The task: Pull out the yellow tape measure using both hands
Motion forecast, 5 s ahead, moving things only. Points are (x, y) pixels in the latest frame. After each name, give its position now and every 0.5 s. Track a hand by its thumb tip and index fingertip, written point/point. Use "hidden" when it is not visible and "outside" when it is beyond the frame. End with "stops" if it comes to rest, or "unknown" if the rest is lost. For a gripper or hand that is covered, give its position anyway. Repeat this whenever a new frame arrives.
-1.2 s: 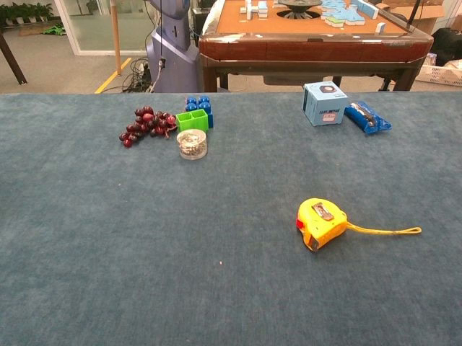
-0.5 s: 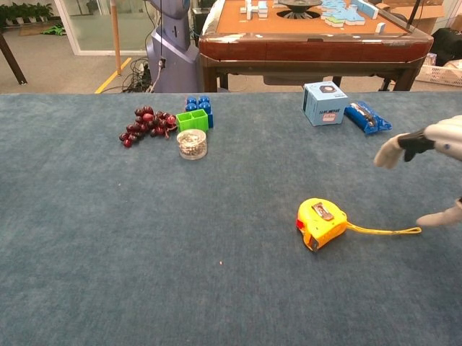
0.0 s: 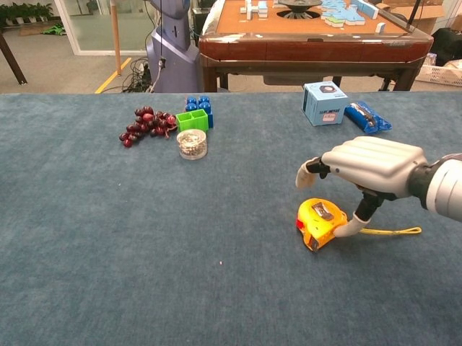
yellow tape measure: (323, 223) (323, 223) (329, 230) (329, 230) (329, 225) (293, 172) (241, 146) (206, 145) (191, 147) (180, 149) (173, 152)
left robot hand: outside outside outside outside outside (15, 144)/(29, 63) (93, 135)/(101, 68) (123, 139)/(126, 77) (140, 147)/(143, 88) (158, 153)/(160, 95) (167, 155)/(167, 97)
right robot hand: (335, 233)/(300, 185) (332, 246)/(295, 198) (340, 254)/(304, 207) (331, 250)/(298, 208) (330, 245)/(304, 209) (292, 192)/(272, 156) (235, 164)/(228, 127) (196, 160)/(199, 123) (178, 161)/(186, 126) (167, 163)/(177, 129) (161, 167)/(170, 132)

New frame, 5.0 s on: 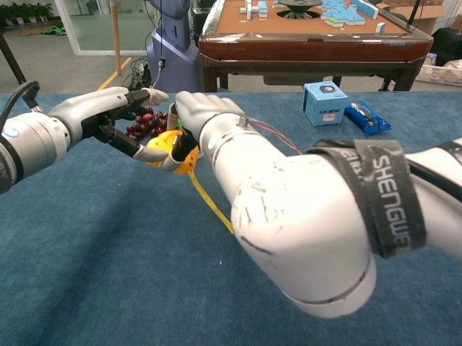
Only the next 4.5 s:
yellow tape measure: (173, 152) (175, 152) (176, 152) (177, 153) (178, 155) (180, 155) (183, 153) (194, 151) (218, 150) (235, 151)
left robot hand: (167, 155)/(167, 97) (162, 156)/(161, 99) (156, 156)/(155, 100) (146, 152)/(144, 97) (135, 145)/(134, 96) (124, 135)/(128, 115) (124, 133)/(125, 125) (115, 129)/(114, 124) (86, 124)/(85, 119) (62, 123)/(61, 118)
right robot hand: (161, 167)/(170, 132) (163, 166)/(172, 132) (164, 166)/(174, 131) (166, 167)/(177, 132) (170, 169)/(179, 134) (173, 169)/(182, 136) (177, 167)/(186, 133) (192, 165)/(199, 132) (228, 166)/(230, 133) (256, 169)/(254, 136)

